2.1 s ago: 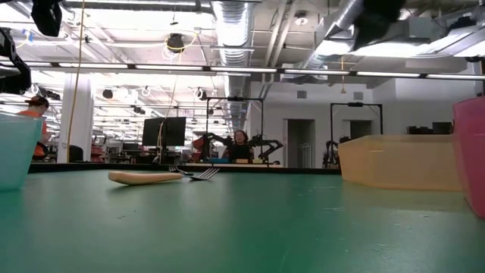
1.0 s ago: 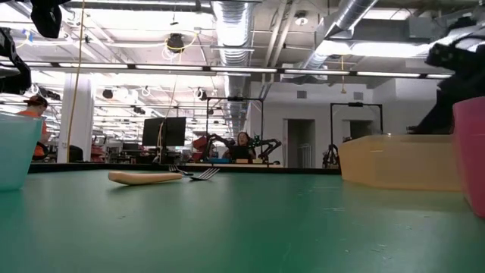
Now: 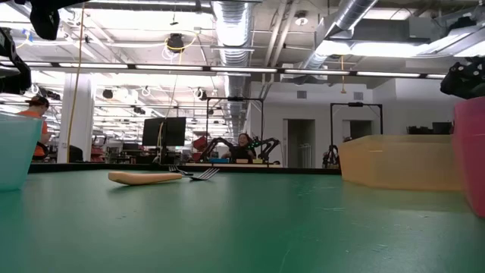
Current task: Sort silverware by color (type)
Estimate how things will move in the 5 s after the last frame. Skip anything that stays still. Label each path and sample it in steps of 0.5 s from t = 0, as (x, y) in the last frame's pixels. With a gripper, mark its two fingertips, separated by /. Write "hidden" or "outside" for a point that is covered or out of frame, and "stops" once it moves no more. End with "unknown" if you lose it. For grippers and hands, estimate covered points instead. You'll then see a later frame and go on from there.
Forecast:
robot's left gripper: outside outside outside outside outside (99, 9)/(99, 9) (106, 12)/(106, 12) (119, 9)/(120, 4) (141, 10)/outside (179, 41)/(185, 34) (188, 129)/(197, 128)
robot's right gripper: (423, 154)/(423, 154) (429, 163)/(429, 164) (429, 163)/(429, 163) (428, 163)/(428, 163) (422, 164)/(423, 166) (399, 126)/(401, 129) (370, 93)/(372, 97) (356, 91)/(359, 94) (340, 99)/(344, 102) (331, 98)/(334, 102) (331, 98)/(334, 101)

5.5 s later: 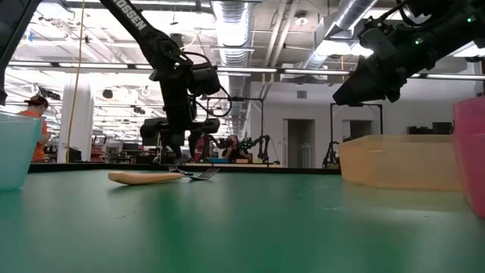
black metal fork: (183, 172) (183, 172) (183, 172) (183, 172) (185, 172) (198, 173) (217, 173) (225, 173) stops
robot's left gripper: (182, 155)/(192, 155) (174, 156)/(185, 155) (181, 160)/(192, 159) (189, 140)/(189, 140) (175, 161)/(175, 161) (203, 168)/(203, 168) (247, 137)/(247, 137) outside outside outside outside
robot's right gripper: (331, 98)/(334, 101) (331, 98)/(334, 101) (330, 96)/(333, 101) (331, 98)/(334, 102) (332, 100)/(335, 103) (332, 99)/(335, 103) (329, 97)/(333, 101) (299, 89)/(304, 92) (233, 118)/(244, 120) (216, 157)/(231, 156) (219, 156)/(234, 156)

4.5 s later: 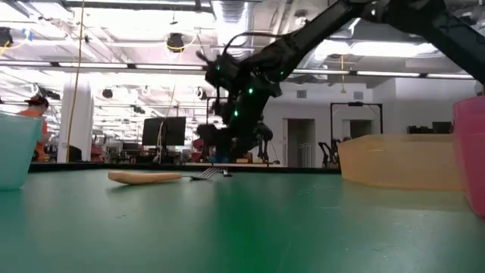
robot's left gripper: outside outside (185, 29)/(186, 29) (202, 97)/(202, 97) (236, 143)/(236, 143) (248, 136)/(248, 136) (260, 151)/(260, 151) (261, 146)/(261, 146) (249, 149)/(249, 149) (251, 148)/(251, 148) (245, 125)/(245, 125)
robot's right gripper: (216, 157)/(231, 156) (219, 156)/(234, 156) (226, 106)/(232, 106) (308, 23)/(309, 23) outside outside outside outside stops

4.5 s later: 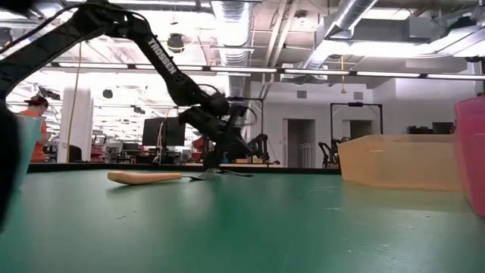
black metal fork: (231, 173) (233, 173) (235, 173) (252, 174) (274, 176) stops
robot's left gripper: (251, 148)/(251, 148) (245, 125)/(245, 125) (245, 145)/(245, 145) (264, 135)/(264, 135) (277, 25)/(277, 25) outside outside outside outside outside outside
robot's right gripper: outside outside outside outside outside (337, 9)/(337, 9) (300, 54)/(305, 55) (272, 105)/(286, 106) (252, 160)/(268, 159) (259, 174)/(275, 172) (263, 191)/(274, 190)

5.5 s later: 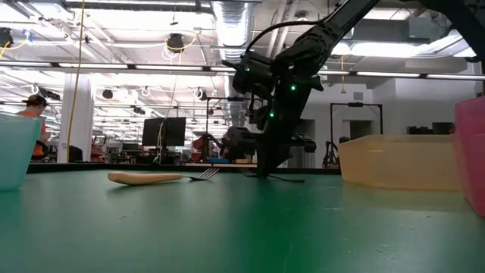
black metal fork: (271, 177) (294, 130) (316, 84) (363, 70) (415, 63) (432, 59) (449, 55) hidden hidden hidden hidden
robot's right gripper: (265, 188)/(266, 188) (255, 142)/(256, 143) (298, 91)/(298, 91) (383, 49)/(384, 49) (426, 60)/(427, 60) outside outside outside outside outside outside

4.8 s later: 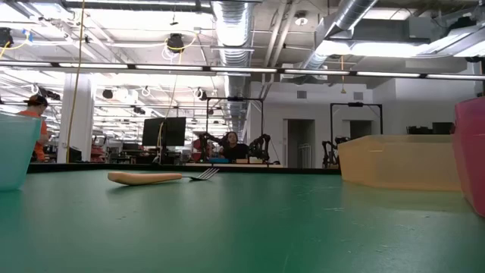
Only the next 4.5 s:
robot's right gripper: outside outside outside outside outside (304, 63)/(303, 67) (225, 43)/(224, 45) (161, 77)/(159, 75) (143, 102)/(140, 98) (149, 104)/(139, 95)

